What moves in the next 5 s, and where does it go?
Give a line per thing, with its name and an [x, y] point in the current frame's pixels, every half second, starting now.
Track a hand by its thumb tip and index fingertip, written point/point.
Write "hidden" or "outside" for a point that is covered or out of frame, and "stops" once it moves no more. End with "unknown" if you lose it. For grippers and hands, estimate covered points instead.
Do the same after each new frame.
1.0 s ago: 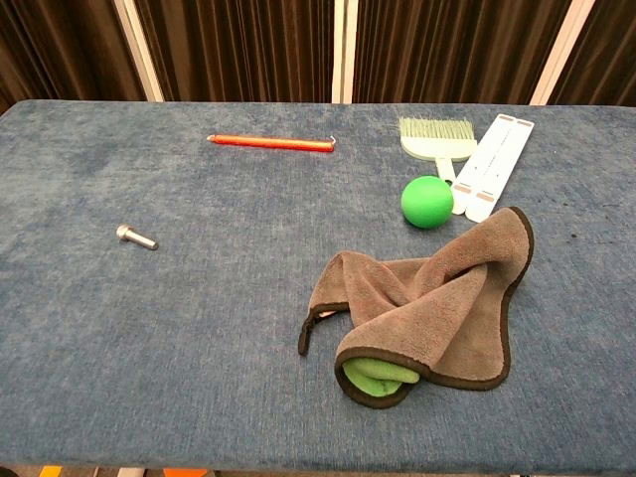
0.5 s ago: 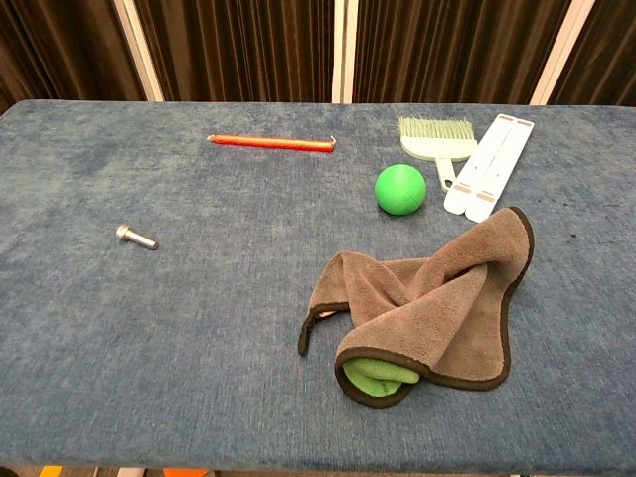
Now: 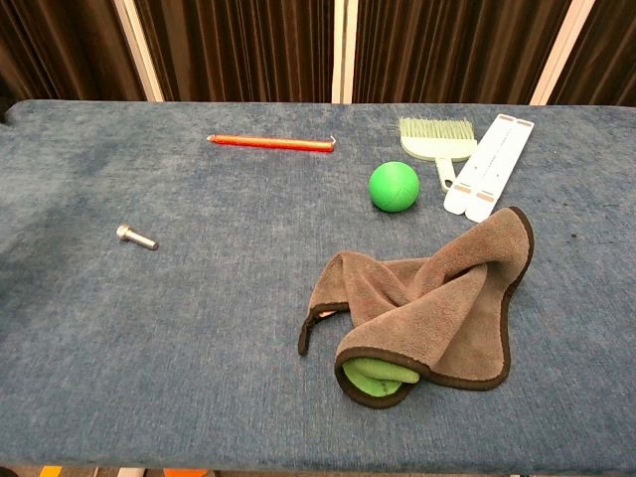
silver metal bolt: [136, 236] [136, 236] [136, 236] [136, 236] [140, 235] [151, 230] [153, 226] [145, 221] [144, 211] stops
five-fingered robot hand: outside [96, 240]/[124, 208] [131, 254]/[151, 229] [148, 248]/[161, 233] [152, 248]/[161, 238] [159, 236]/[169, 223] [162, 222]/[167, 212] [154, 214]/[157, 206] [148, 203]/[152, 195] [135, 199]/[144, 191] [101, 171]/[120, 141]

